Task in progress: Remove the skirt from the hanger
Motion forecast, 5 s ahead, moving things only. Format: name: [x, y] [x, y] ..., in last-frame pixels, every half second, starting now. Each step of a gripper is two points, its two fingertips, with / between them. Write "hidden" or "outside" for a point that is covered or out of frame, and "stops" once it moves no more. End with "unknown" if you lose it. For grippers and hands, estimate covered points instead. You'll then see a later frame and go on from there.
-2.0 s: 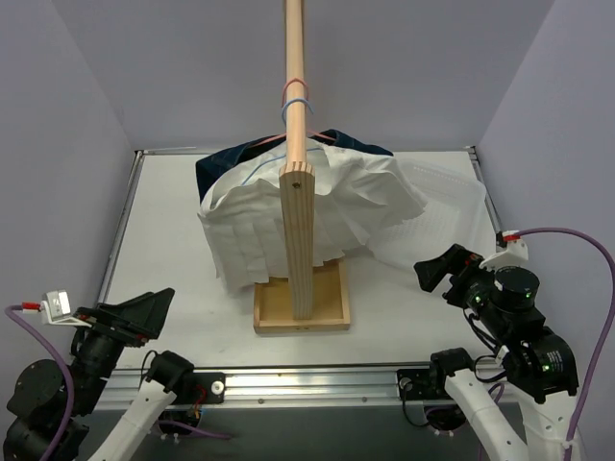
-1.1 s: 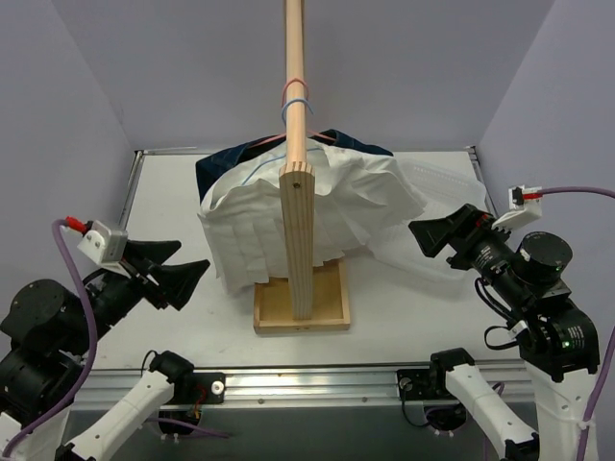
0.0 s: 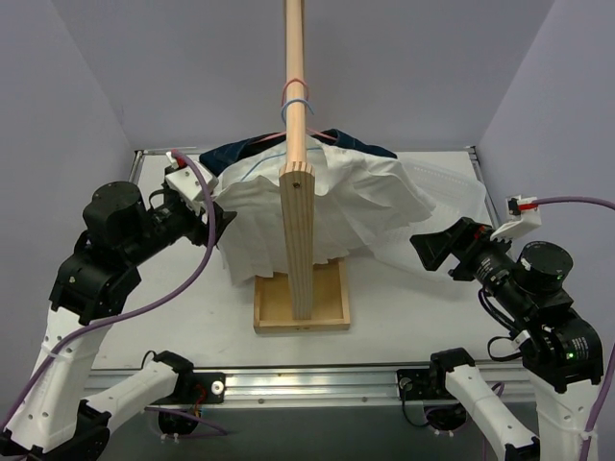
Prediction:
white pleated skirt: [312, 207] [313, 208] [313, 208] [320, 205] [315, 208] [306, 208] [310, 208] [315, 210] [315, 200] [316, 186] [302, 189]
blue wire hanger: [307, 167] [308, 165] [307, 165] [312, 167] [308, 168] [301, 167] [303, 168] [310, 170] [310, 160] [298, 142] [277, 152]
robot's left gripper: [214, 189]/[238, 211] [214, 197]/[242, 222] [219, 199]/[243, 217] [242, 212]/[242, 212] [214, 198]/[243, 220] [198, 194]/[234, 216] [216, 189]/[236, 207] [247, 215]/[252, 225] [259, 219]/[259, 220] [254, 216]/[254, 216] [241, 231]/[241, 232]

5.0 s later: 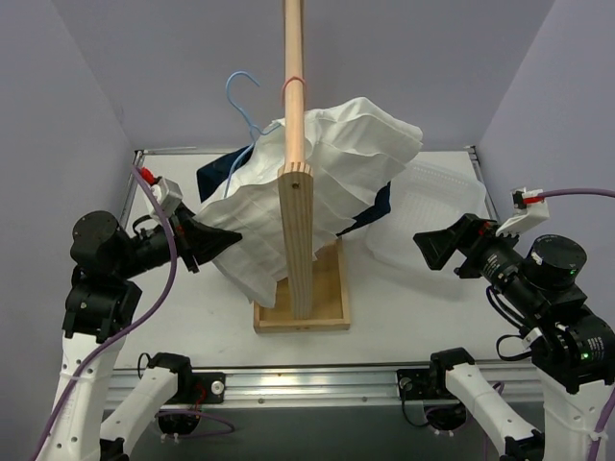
white pleated skirt: [302, 189] [296, 240] [302, 261] [324, 270] [317, 267] [330, 269] [336, 272] [341, 277] stops
blue wire hanger: [277, 152] [279, 204] [295, 224] [330, 238] [316, 226] [332, 232] [344, 234] [357, 239] [354, 235] stops
dark denim skirt: [295, 187] [294, 186] [298, 188] [308, 196] [305, 198] [307, 196] stops
pink wire hanger: [294, 145] [295, 145] [301, 148] [317, 159] [315, 160] [316, 157] [319, 160] stops
wooden clothes rack: [298, 187] [298, 187] [304, 189] [320, 193] [322, 193] stops
robot's left gripper: [241, 231]/[241, 232] [242, 273]/[242, 274] [258, 285]/[259, 286] [290, 292]/[290, 293] [274, 292]/[274, 293] [290, 289]/[290, 289] [295, 290]/[296, 290] [306, 285]/[306, 286] [303, 286]/[303, 287] [304, 283]/[304, 284] [306, 280]/[306, 281]
robot's right gripper: [415, 229]/[448, 232] [408, 228]/[440, 233] [400, 222]/[430, 228] [387, 207]/[412, 213] [381, 195]/[401, 200] [382, 195]/[402, 199] [381, 190]/[399, 194] [365, 184]/[380, 186] [357, 189]/[374, 192] [371, 199]/[389, 200] [350, 200]/[363, 200]

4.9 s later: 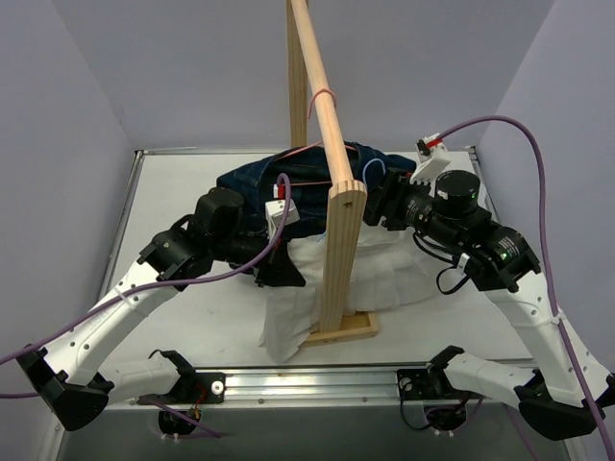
white pleated skirt: [339, 276] [337, 278] [337, 279] [338, 279] [339, 279] [337, 280] [340, 287] [342, 295] stops
blue wire hanger: [358, 234] [358, 233] [360, 233] [362, 235] [364, 236] [380, 236] [372, 221] [346, 235] [338, 242] stops
dark denim skirt: [311, 197] [311, 197] [311, 197] [311, 197] [311, 197] [311, 200] [311, 201] [311, 202] [306, 208] [300, 214] [300, 214]
robot's left gripper: [306, 281]/[306, 281] [299, 270]/[304, 286] [284, 260]/[294, 280] [276, 243]/[287, 257] [277, 238]/[278, 239] [267, 236]/[268, 236] [272, 247]/[272, 247] [274, 246]/[284, 267] [267, 232]/[277, 268] [303, 225]/[307, 259] [313, 219]/[317, 249]
robot's right gripper: [350, 200]/[365, 200] [355, 201]/[357, 201] [359, 201]/[361, 201] [359, 204]/[361, 204] [360, 206]/[362, 206] [380, 210]/[382, 210] [407, 205]/[409, 206] [373, 211]/[376, 211] [360, 219]/[362, 219] [351, 218]/[354, 218] [351, 220]/[353, 219]

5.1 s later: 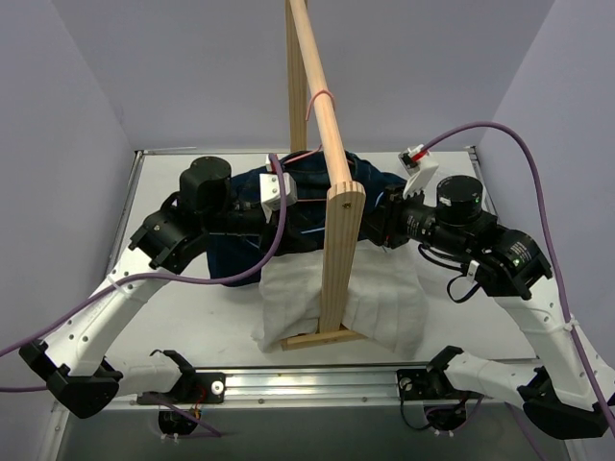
white pleated skirt: [344, 296] [344, 295] [346, 288] [349, 286] [352, 284] [357, 282] [366, 283] [375, 284] [378, 287] [379, 285] [383, 278]
blue wire hanger: [339, 240] [337, 233] [334, 227] [335, 222] [339, 215] [352, 209] [354, 212] [331, 224] [293, 231] [285, 216] [304, 199]
dark denim skirt: [300, 214] [299, 215] [297, 215] [295, 218] [296, 220] [305, 214] [313, 205] stops
robot's left gripper: [315, 225]/[317, 243] [312, 223]/[312, 223] [311, 216]/[311, 216] [306, 216]/[306, 217] [299, 209]/[299, 209] [328, 195]/[328, 196] [343, 185]/[343, 185] [295, 220]/[295, 220] [256, 237]/[256, 238] [240, 220]/[240, 220] [265, 207]/[265, 208]
robot's right gripper: [351, 221]/[354, 220] [354, 228]/[377, 222] [390, 246]/[416, 245] [411, 247]/[411, 247] [426, 244]/[426, 244] [438, 246]/[438, 246] [445, 246]/[445, 246] [434, 246]/[434, 246] [436, 250]/[436, 250] [433, 246]/[433, 246] [429, 228]/[429, 228]

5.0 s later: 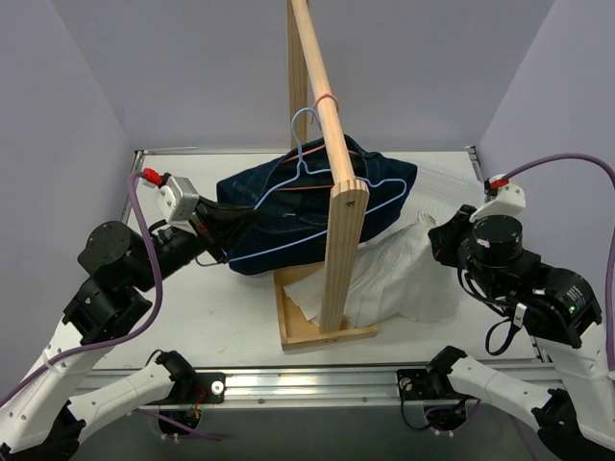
white pleated skirt: [383, 278] [384, 278] [389, 268] [414, 252] [442, 229] [449, 204] [447, 185] [438, 205] [417, 190] [408, 201] [411, 203]
blue wire hanger: [306, 198] [303, 190] [309, 196] [326, 200] [332, 192] stops
robot's left gripper: [265, 207]/[265, 208] [258, 202]/[258, 202] [278, 200]/[278, 200] [273, 206]/[286, 222] [267, 208]/[294, 235] [248, 219]/[276, 243] [238, 227]/[267, 250] [216, 222]/[250, 236] [204, 210]/[241, 221] [190, 184]/[232, 198] [220, 140]/[258, 168]
robot's right gripper: [429, 228]/[429, 228] [429, 229]/[429, 229] [430, 224]/[430, 224] [468, 184]/[468, 184] [516, 146]/[516, 146] [486, 80]/[486, 80] [529, 95]/[529, 95] [457, 151]/[457, 151] [455, 108]/[455, 108] [443, 188]/[443, 188] [432, 202]/[458, 218]

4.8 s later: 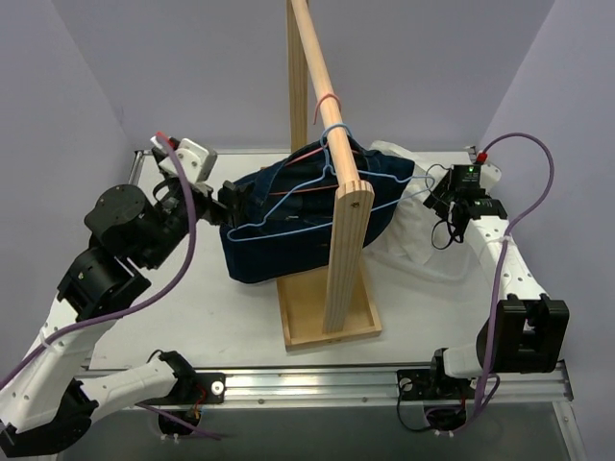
blue wire hanger: [331, 194] [333, 199] [330, 194] [328, 193] [332, 193] [364, 187] [339, 193] [343, 192] [339, 188] [334, 195] [333, 194]
dark denim skirt: [309, 211] [309, 213] [309, 210] [310, 206] [311, 195] [331, 195] [309, 202] [318, 193] [326, 199] [328, 211] [333, 221]
pink wire hanger: [321, 164] [321, 164] [321, 164] [321, 162] [322, 141] [351, 139] [323, 141] [336, 133] [353, 141] [357, 169] [363, 186]
wooden clothes rack: [330, 195] [330, 195] [330, 195] [330, 195] [331, 195] [349, 190] [334, 196] stops
robot's left gripper: [212, 156]/[254, 180] [215, 140]/[247, 170] [237, 159]/[256, 193] [250, 168]/[263, 192] [268, 180]/[269, 180] [298, 169]/[298, 169] [265, 178]/[266, 178] [267, 161]/[267, 162] [290, 158]/[291, 159] [302, 188]/[302, 189] [307, 200]/[308, 200]
robot's right gripper: [434, 204]/[452, 217] [438, 191]/[468, 207] [438, 192]/[469, 207] [440, 191]/[471, 206] [441, 194]/[473, 209] [442, 196]/[475, 210] [443, 197]/[476, 211] [445, 196]/[478, 210] [448, 191]/[482, 205] [446, 151]/[476, 164] [394, 142]/[415, 150]

